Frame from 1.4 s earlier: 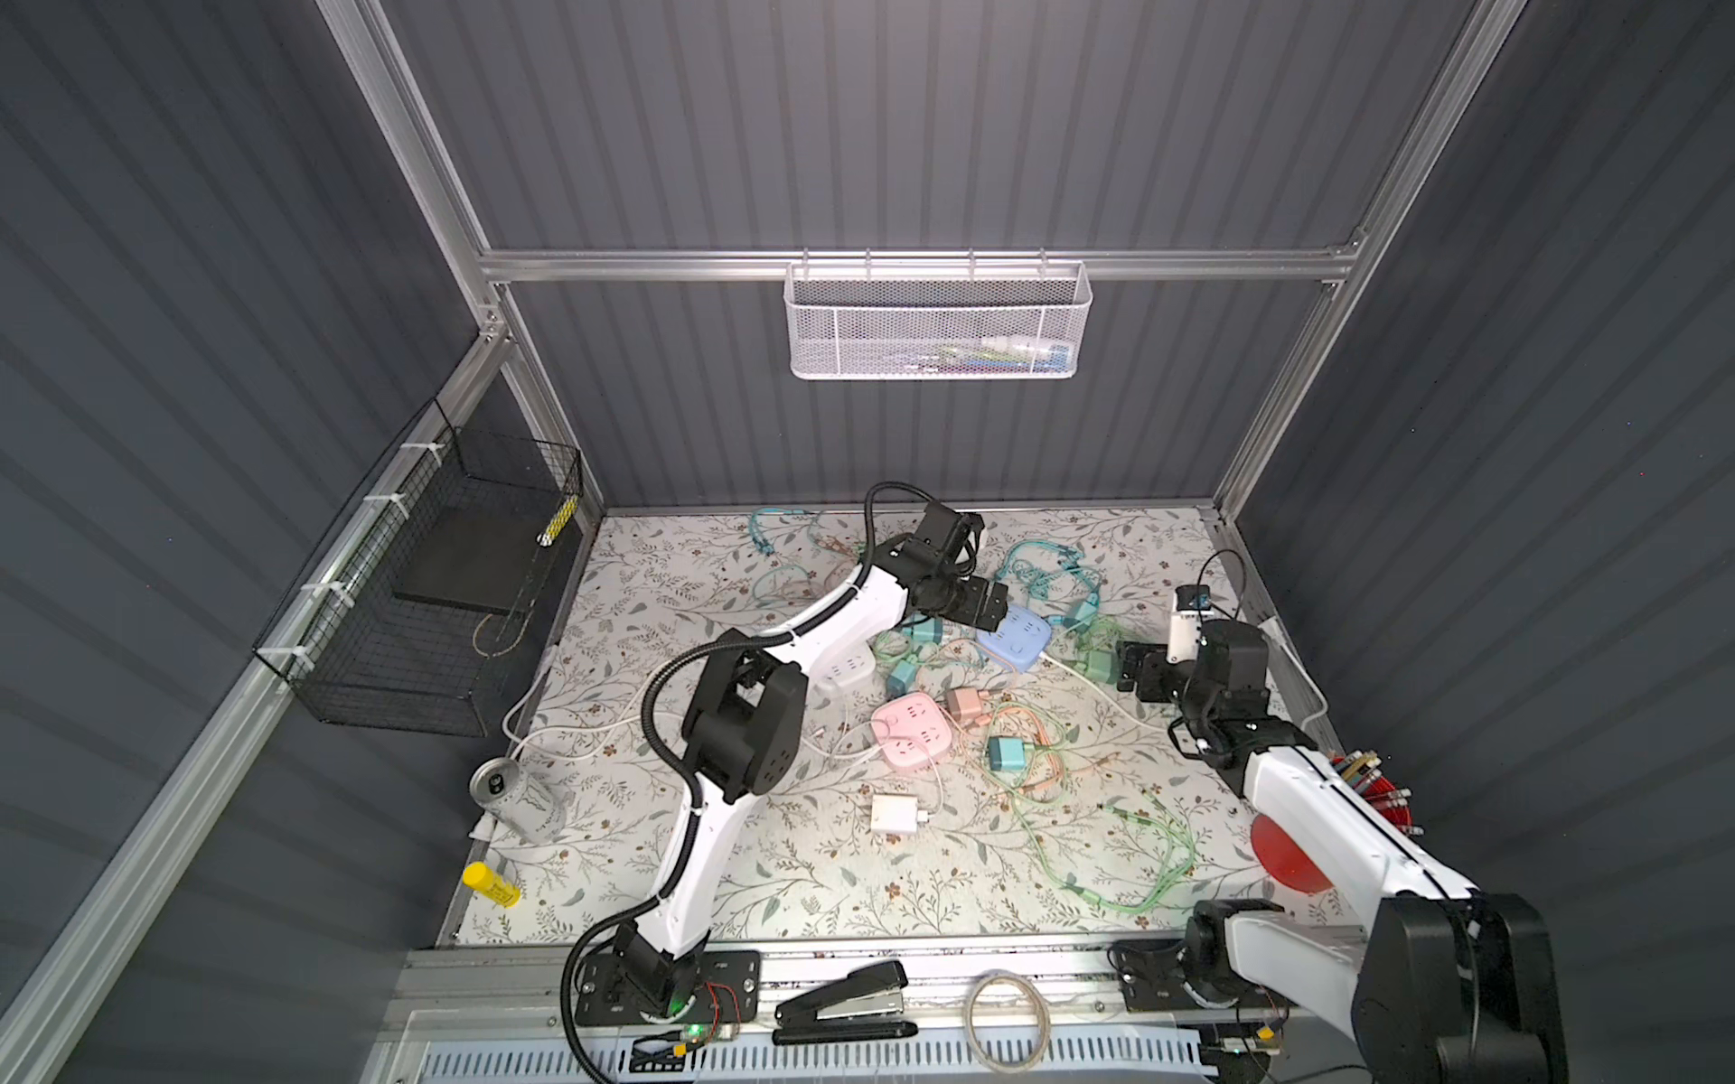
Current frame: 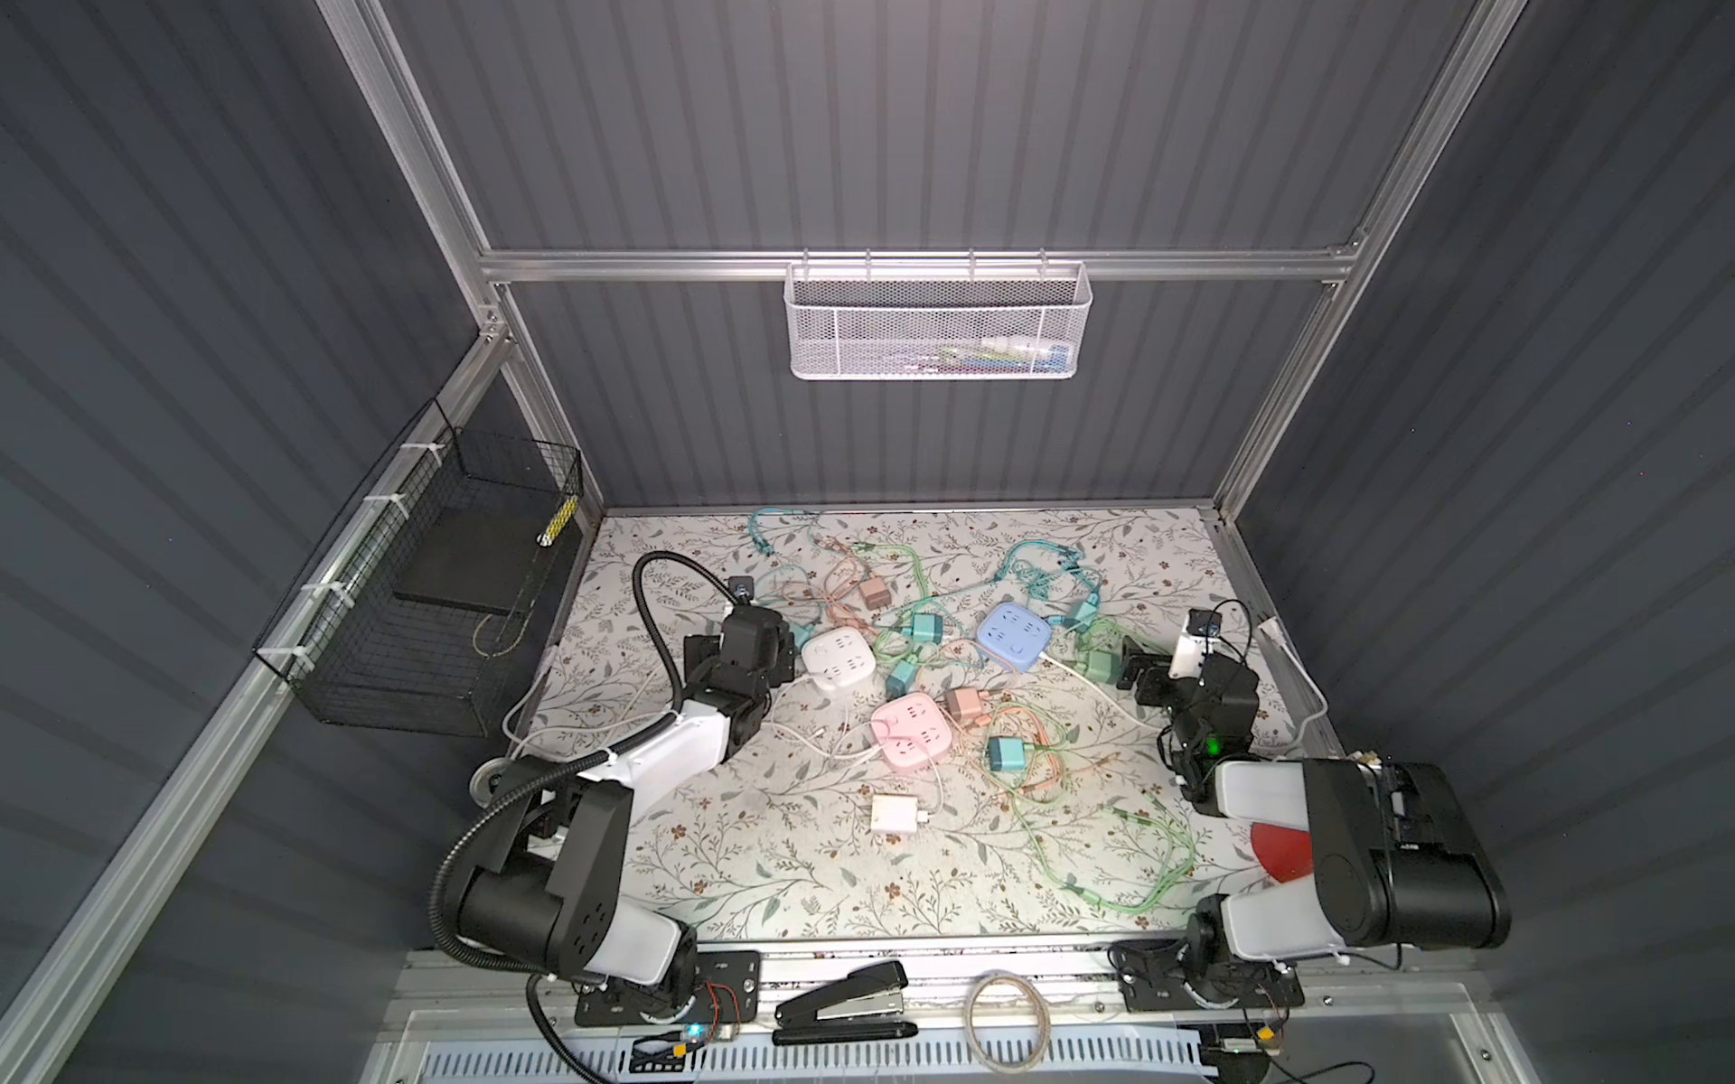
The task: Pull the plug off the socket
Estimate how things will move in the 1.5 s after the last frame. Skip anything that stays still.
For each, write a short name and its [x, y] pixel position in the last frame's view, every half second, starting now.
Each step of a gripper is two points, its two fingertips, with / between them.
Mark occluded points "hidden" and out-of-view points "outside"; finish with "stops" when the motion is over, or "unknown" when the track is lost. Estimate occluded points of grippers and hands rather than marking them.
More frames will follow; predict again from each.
left gripper: [789, 637]/[792, 675] [735, 653]/[740, 691] [746, 664]/[751, 702] [746, 664]/[751, 702]

